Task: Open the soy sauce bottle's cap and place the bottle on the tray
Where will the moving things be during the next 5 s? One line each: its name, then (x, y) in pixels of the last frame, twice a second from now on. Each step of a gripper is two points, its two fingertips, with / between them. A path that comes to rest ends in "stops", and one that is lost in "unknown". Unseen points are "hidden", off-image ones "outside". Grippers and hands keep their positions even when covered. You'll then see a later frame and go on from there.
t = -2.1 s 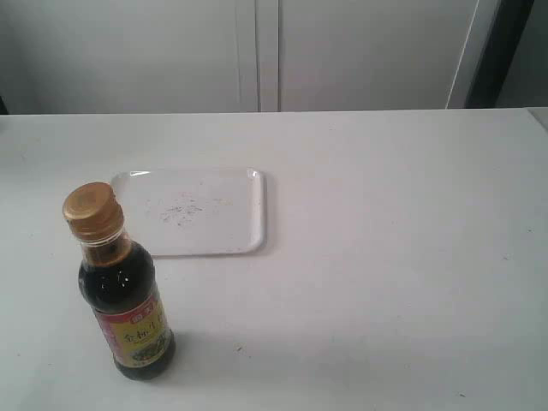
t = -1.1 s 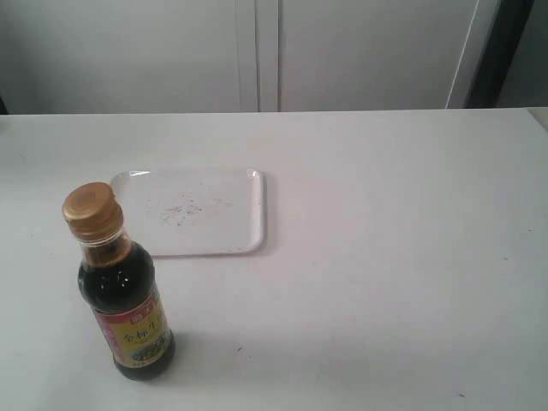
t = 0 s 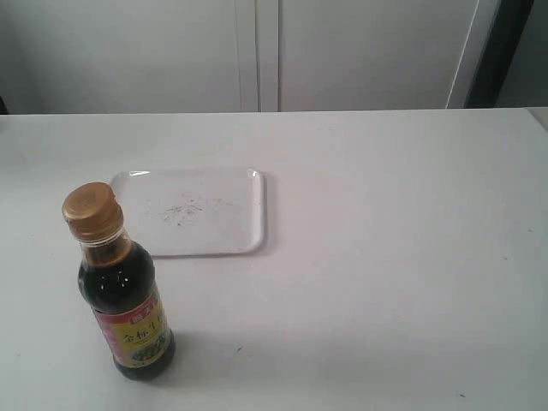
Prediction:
robot's left gripper: outside (55, 74)/(87, 105) (73, 108)/(116, 161) (91, 164)/(134, 215) (106, 199)/(148, 247) (133, 224)/(174, 272) (140, 243)/(179, 294) (145, 260)/(179, 307) (152, 267)/(175, 309) stops

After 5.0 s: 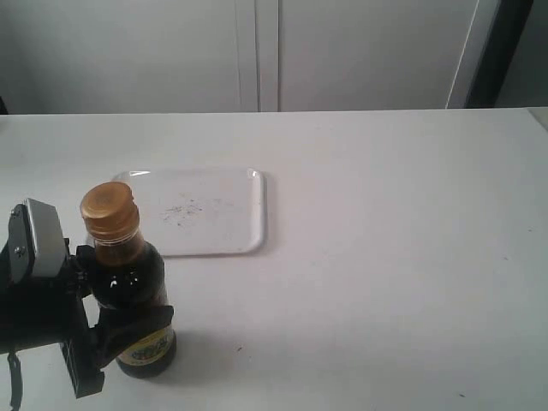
robot's right gripper: outside outside outside (394, 39)/(394, 39) (292, 109)/(292, 109) (222, 158)/(222, 158) (159, 176)/(159, 175) (139, 191)/(139, 191) (135, 187)/(135, 187) (130, 183)/(130, 183) (115, 171)/(115, 171)

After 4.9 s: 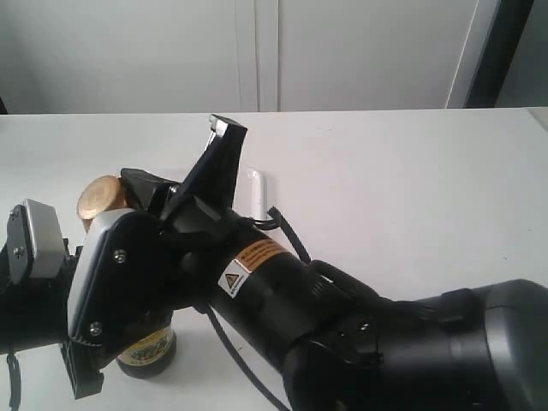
soy sauce bottle with brown flip cap: (128, 286) (128, 286) (128, 286) (128, 286) (128, 286) (120, 271) (107, 213) (109, 150) (126, 128) (148, 141) (162, 151)
robot's left gripper: (153, 267)/(175, 312) (153, 267)/(175, 311) (153, 267)/(175, 311) (153, 267)/(175, 311) (153, 267)/(175, 311) (151, 264)/(175, 306) (126, 198)/(161, 228) (119, 126)/(158, 151) (138, 121)/(175, 138) (172, 135)/(205, 150) (168, 142)/(201, 156)
robot's right gripper: (125, 176)/(125, 176) (41, 183)/(41, 182) (131, 109)/(131, 108) (203, 178)/(203, 178) (304, 191)/(304, 191) (440, 162)/(440, 161) (423, 184)/(423, 184) (422, 181)/(422, 181) (420, 181)/(421, 181) (418, 175)/(418, 175) (418, 174)/(418, 174)

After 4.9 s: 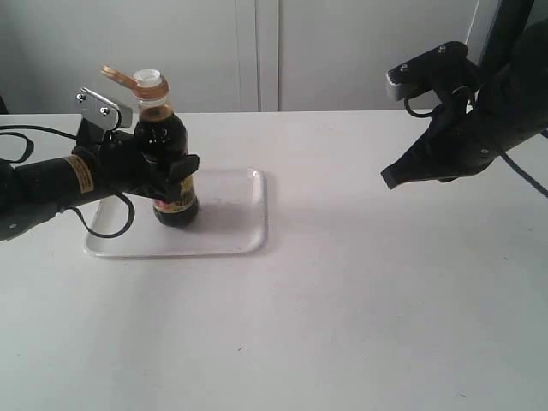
robot's left gripper: (170, 142)/(203, 157) (166, 146)/(200, 158) (159, 142)/(207, 157) (158, 143)/(208, 158) (147, 118)/(200, 135) (127, 55)/(187, 75) (96, 5)/(126, 14) (16, 21)/(20, 22) outside outside outside
robot's right gripper: (418, 174)/(418, 174) (418, 174)/(418, 174) (418, 174)/(418, 174) (418, 174)/(418, 174) (418, 174)/(418, 174) (418, 174)/(418, 174) (419, 176)/(419, 176) (436, 180)/(436, 180) (494, 189)/(494, 189) (514, 187)/(514, 187) (537, 152)/(538, 152)

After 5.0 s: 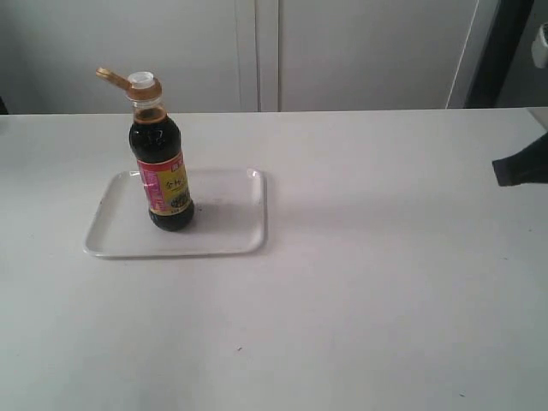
robot's right gripper: (537, 152)/(538, 152) outside outside outside outside outside outside outside outside outside outside

